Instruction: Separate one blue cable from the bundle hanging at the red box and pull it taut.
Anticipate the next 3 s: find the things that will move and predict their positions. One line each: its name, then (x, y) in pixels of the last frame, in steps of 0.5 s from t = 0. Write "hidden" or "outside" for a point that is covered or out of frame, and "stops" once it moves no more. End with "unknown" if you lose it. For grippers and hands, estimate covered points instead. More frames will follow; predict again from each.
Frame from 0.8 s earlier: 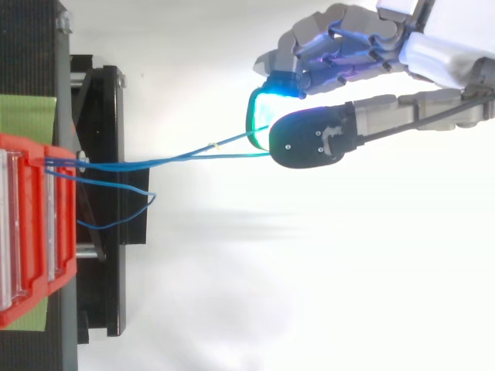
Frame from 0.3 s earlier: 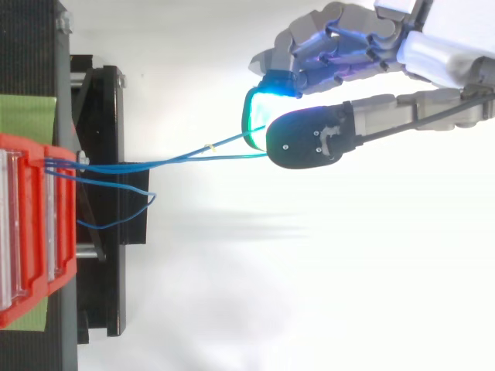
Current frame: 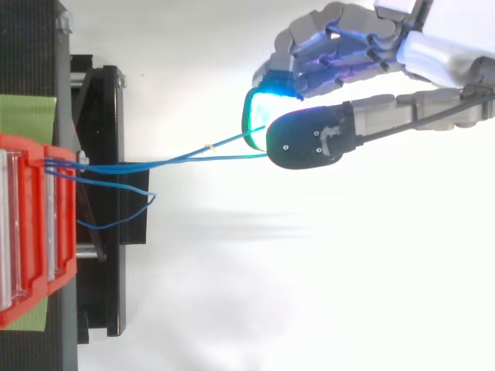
robot's hand: (284, 115) (292, 130) (330, 143) (290, 127) (294, 133) stops

